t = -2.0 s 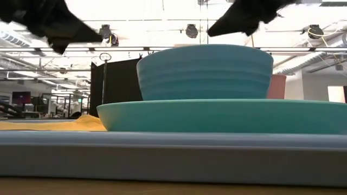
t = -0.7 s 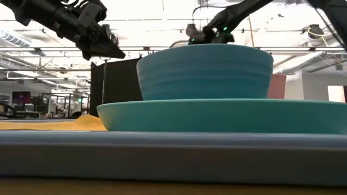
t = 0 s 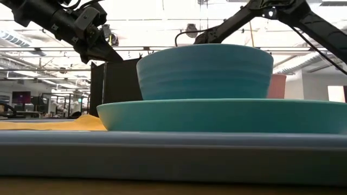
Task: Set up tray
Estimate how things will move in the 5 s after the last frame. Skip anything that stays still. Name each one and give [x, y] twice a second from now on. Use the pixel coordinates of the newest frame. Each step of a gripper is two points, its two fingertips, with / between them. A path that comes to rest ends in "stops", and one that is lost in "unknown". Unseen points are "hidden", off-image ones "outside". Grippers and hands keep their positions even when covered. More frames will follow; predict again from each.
robot's left gripper: [124, 62]/[124, 62] [124, 62]/[124, 62] [124, 63]/[124, 63] [124, 63]/[124, 63] [122, 65]/[123, 65] [122, 66]/[122, 66] stops
robot's right gripper: [199, 114]/[200, 116] [197, 117]/[197, 118] [198, 123]/[198, 124] [196, 124]/[196, 125] [194, 124]/[194, 124] [192, 123]/[192, 123] [191, 122]/[191, 122] [194, 128]/[194, 128] [197, 130]/[197, 130] [192, 122]/[192, 122] [181, 114]/[181, 114]

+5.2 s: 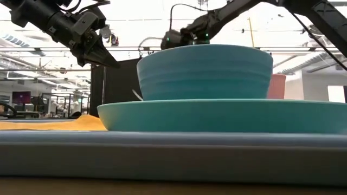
robot's left gripper: [120, 67]/[121, 67] [120, 39]/[121, 38] [116, 4]/[115, 3] outside outside outside outside outside outside outside outside
robot's right gripper: [170, 103]/[170, 103] [146, 57]/[146, 57] outside outside outside outside outside outside outside outside outside

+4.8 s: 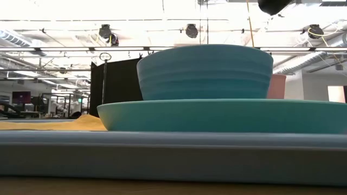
metal fork: hidden hidden hidden hidden hidden hidden hidden [61, 107] [59, 119] [59, 122] [59, 122]
robot's left gripper: outside outside outside outside outside outside outside outside outside [136, 19]/[137, 19] [102, 25]/[102, 25]
robot's right gripper: outside outside outside outside outside outside outside outside outside outside [173, 30]/[171, 34]

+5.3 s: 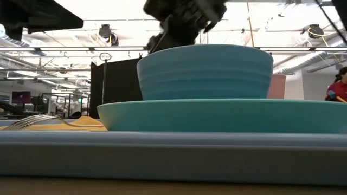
blue ribbed bowl: [205, 77] [200, 78] [194, 79] [196, 78] [199, 77] [203, 77] stops
robot's left gripper: [81, 23]/[82, 22] [61, 13]/[61, 11] [58, 11]/[58, 9] [56, 10]/[56, 8] [52, 8]/[52, 6] [51, 8]/[50, 6] outside [80, 38]/[80, 34] [40, 67]/[41, 63] [37, 89]/[46, 71] [30, 118]/[41, 104]
robot's right gripper: [148, 59]/[143, 65] [101, 87]/[95, 84] [81, 97]/[78, 93] [80, 101]/[77, 98] [84, 67]/[83, 64] outside outside outside outside stops

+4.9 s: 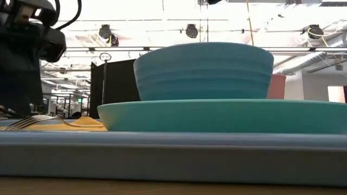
metal fork: [59, 122] [59, 122] [59, 122] [58, 121] [59, 111] [67, 86] [74, 62] [83, 20] [97, 5] [110, 2] [113, 1]
robot's left gripper: [31, 114]/[42, 99] [35, 120]/[46, 106] [33, 133]/[43, 119] [36, 136]/[46, 122] [40, 129]/[40, 128] [41, 122]/[41, 122] [55, 99]/[55, 99] [83, 32]/[83, 32] [101, 16]/[101, 16] [112, 9]/[112, 9] [112, 7]/[112, 8]

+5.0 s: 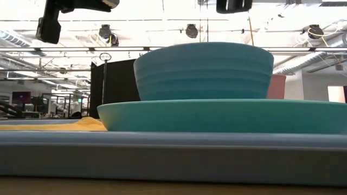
metal fork: [113, 1] [117, 3] [121, 5] [124, 6] [128, 6] [141, 5] [149, 8] hidden [147, 1] hidden hidden
robot's left gripper: [112, 7]/[112, 8] [114, 11]/[114, 11] [117, 15]/[117, 15] [120, 15]/[120, 15] [119, 14]/[119, 14] [126, 19]/[124, 25] [123, 9]/[124, 25] [124, 8]/[124, 29] [125, 8]/[123, 30] [129, 10]/[123, 32] [131, 13]/[130, 30]

